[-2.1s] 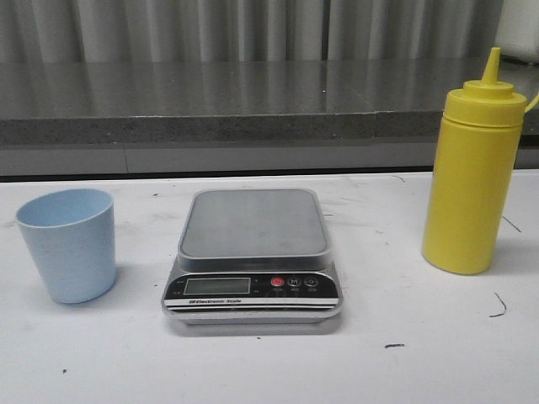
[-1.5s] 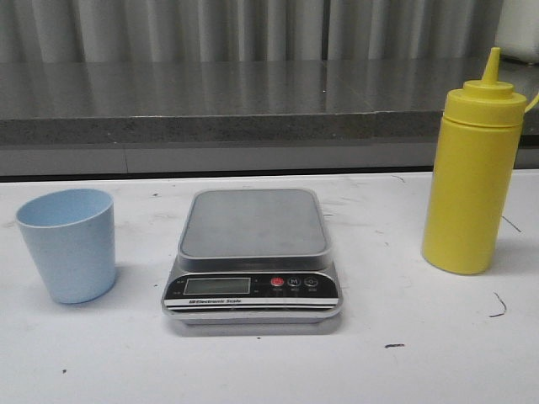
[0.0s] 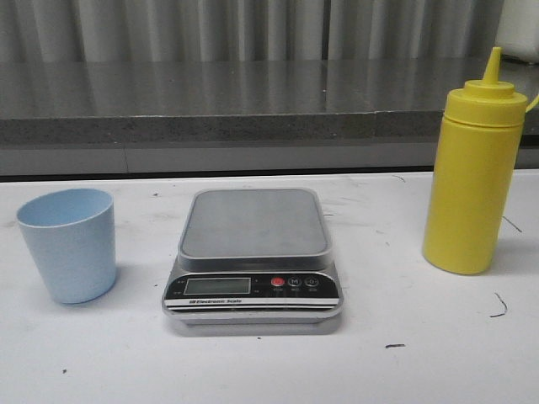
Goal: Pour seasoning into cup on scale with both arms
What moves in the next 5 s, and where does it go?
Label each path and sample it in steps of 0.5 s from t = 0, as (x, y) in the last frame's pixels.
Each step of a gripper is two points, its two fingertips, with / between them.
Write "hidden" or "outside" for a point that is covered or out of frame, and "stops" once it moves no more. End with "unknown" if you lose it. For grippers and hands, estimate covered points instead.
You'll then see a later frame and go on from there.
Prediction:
light blue plastic cup: (69, 244) (69, 244) (69, 244) (69, 244) (68, 243) (74, 230) (139, 167) (241, 147) (244, 167) (245, 172) (245, 172)
robot's left gripper: outside outside outside outside/(24, 172) (14, 223)/(56, 227) (36, 217)/(41, 218) (115, 122)/(117, 123) (216, 133)/(218, 133) (213, 149)/(231, 152) (191, 71)/(228, 73) outside

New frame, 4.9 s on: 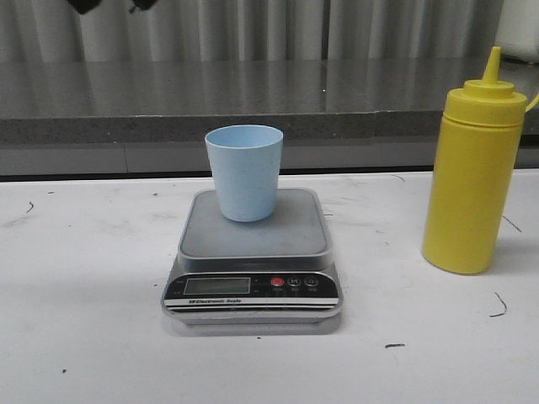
yellow squeeze bottle: (472, 174) (472, 174) (472, 174) (472, 174) (472, 174) (472, 174) (472, 174) (470, 172) (467, 169) (473, 163) (452, 57)
robot's right gripper: outside outside outside outside outside outside (501, 190)/outside (463, 179)/(525, 179) (424, 184)/(480, 184) (431, 180)/(479, 179) (419, 89)/(464, 77)

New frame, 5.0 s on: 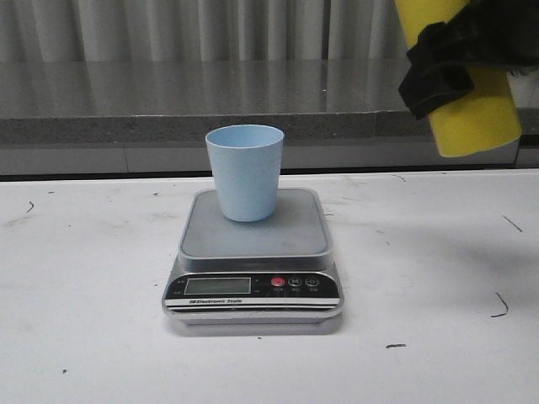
yellow squeeze bottle: (451, 55) (408, 61) (381, 86) (373, 64) (365, 54) (380, 69) (444, 46) (506, 76) (500, 97) (483, 127) (474, 151)
robot's right gripper: (419, 86)/(464, 74) (392, 107)/(418, 75) (395, 126)/(392, 82) (390, 76)/(374, 33) (384, 70)/(367, 26) (378, 114)/(391, 70) (421, 76)/(465, 44) (488, 113)/(537, 103) (451, 134)/(490, 125) (438, 153)/(477, 149) (432, 178)/(471, 173)

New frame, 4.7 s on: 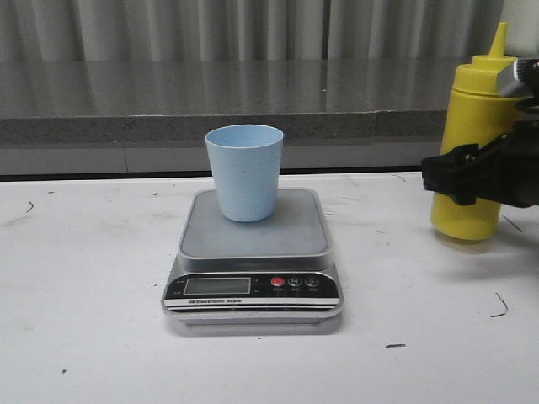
yellow squeeze bottle: (477, 145) (473, 156) (473, 162) stops
robot's right gripper: (436, 164)/(475, 160) (428, 179)/(472, 174) (453, 202)/(502, 194) outside outside outside stops

